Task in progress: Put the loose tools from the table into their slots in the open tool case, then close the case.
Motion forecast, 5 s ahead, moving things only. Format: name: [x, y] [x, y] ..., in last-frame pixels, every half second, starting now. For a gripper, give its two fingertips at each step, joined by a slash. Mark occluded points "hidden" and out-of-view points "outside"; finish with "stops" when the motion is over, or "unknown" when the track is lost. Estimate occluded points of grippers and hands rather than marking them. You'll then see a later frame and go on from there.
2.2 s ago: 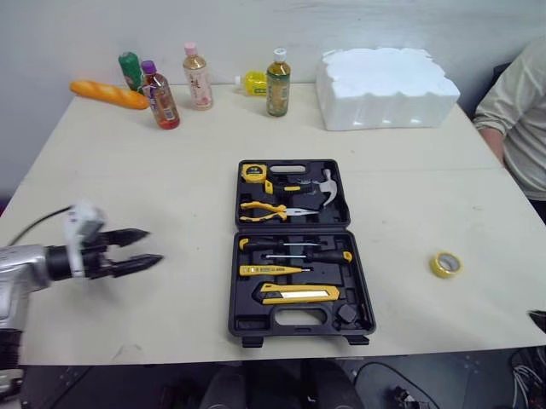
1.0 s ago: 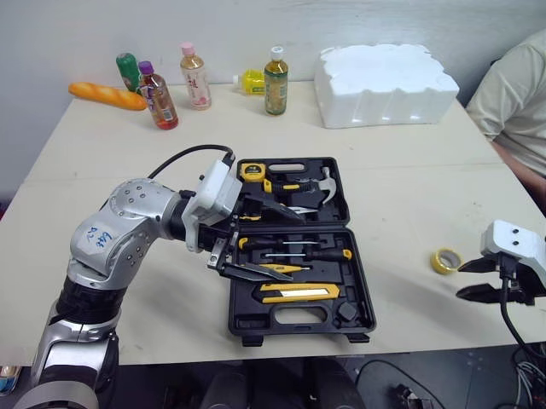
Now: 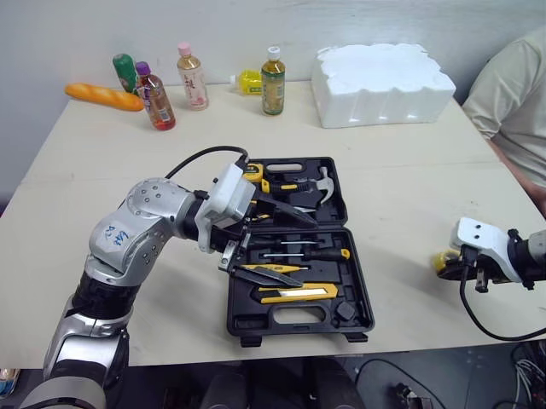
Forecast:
yellow tape roll: [444, 262] [368, 287] [350, 304] [348, 308] [346, 310] [346, 312] [346, 312] [346, 312] [346, 312] [348, 312] [352, 313]
left gripper: [304, 285]/[318, 225] [282, 318]/[299, 263] [277, 324]/[295, 271] [272, 319]/[288, 266] [264, 313]/[278, 261] [264, 309]/[277, 258] [262, 307]/[276, 256] [262, 304]/[276, 254] [223, 257]/[222, 234] [220, 234]/[220, 230] [243, 235]/[243, 230]
right gripper: [437, 275]/[443, 262] [360, 304]/[367, 289] [343, 321]/[349, 303] [341, 320]/[344, 306] [338, 316]/[339, 308] [337, 316]/[338, 308] [331, 299]/[332, 294] [331, 321]/[332, 315] [363, 249]/[364, 245] [359, 235]/[360, 232] [355, 234]/[355, 230]

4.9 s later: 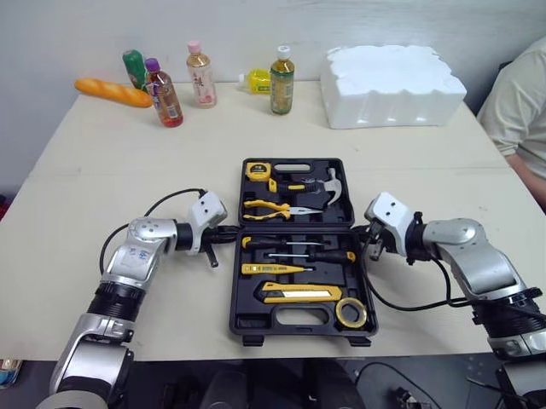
yellow tape roll: [352, 313] [355, 314] [353, 312] [351, 310] [351, 310] [351, 291] [345, 268] hidden hidden hidden hidden
black plastic tool case: [302, 251] [305, 251] [302, 250] [300, 249] [299, 248] [302, 221] [303, 205] [302, 213] [301, 225] [301, 233] [304, 234]
left gripper: [243, 234]/[243, 229] [243, 236]/[243, 231] [248, 224]/[247, 219] [252, 212]/[251, 208] [254, 212]/[252, 207] [250, 194]/[248, 189] [246, 188]/[240, 174] [227, 196]/[220, 181] [195, 202]/[192, 195] [202, 196]/[200, 193] [245, 186]/[243, 183]
right gripper: [350, 233]/[351, 229] [374, 238]/[375, 234] [357, 225]/[357, 220] [340, 211]/[340, 206] [339, 208]/[340, 203] [345, 196]/[347, 189] [347, 189]/[357, 177] [361, 220]/[372, 209] [384, 272]/[390, 265] [384, 298]/[385, 293] [363, 285]/[364, 281]

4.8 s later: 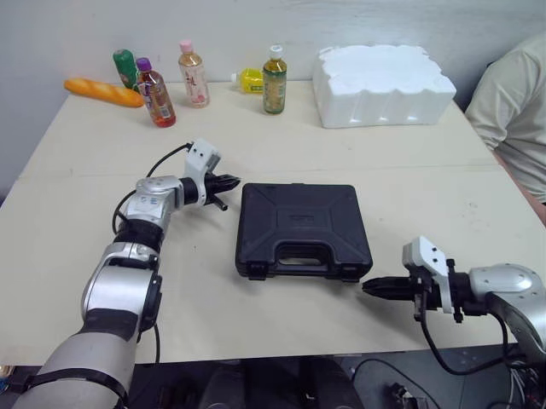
black plastic tool case: [301, 233] [309, 235] [318, 238] [326, 241] [321, 248] [319, 251] [317, 253] stops
left gripper: [241, 181]/[239, 178] [251, 194]/[249, 190] [261, 206]/[260, 203] [271, 218]/[270, 215] [286, 233]/[286, 230] [317, 225]/[316, 221] [342, 218]/[341, 214] [344, 216]/[343, 213] [346, 216]/[345, 212] [346, 216]/[345, 212] [319, 250]/[319, 246]
right gripper: [362, 289]/[363, 285] [366, 280]/[367, 276] [370, 272]/[371, 268] [374, 263]/[375, 260] [373, 256]/[374, 252] [380, 241]/[381, 238] [386, 230]/[387, 226] [382, 227]/[383, 224] [375, 225]/[376, 222] [371, 224]/[372, 221] [394, 260]/[395, 256]

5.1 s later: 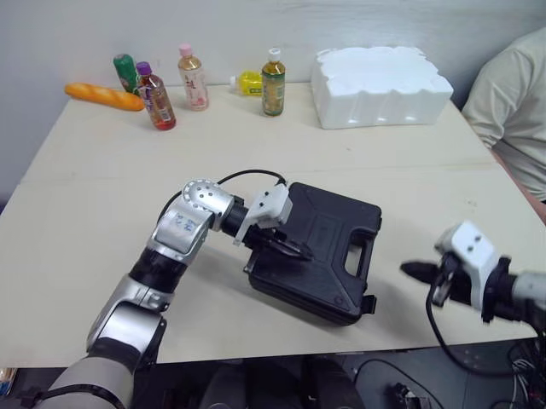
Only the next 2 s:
left gripper: [312, 258]/[313, 254] [319, 276]/[320, 272] [320, 283]/[321, 278] [268, 261]/[265, 245] [191, 230]/[183, 197]
right gripper: [400, 268]/[401, 265] [374, 290]/[375, 286] [359, 298]/[360, 295] [400, 286]/[410, 270] [466, 268]/[490, 232]

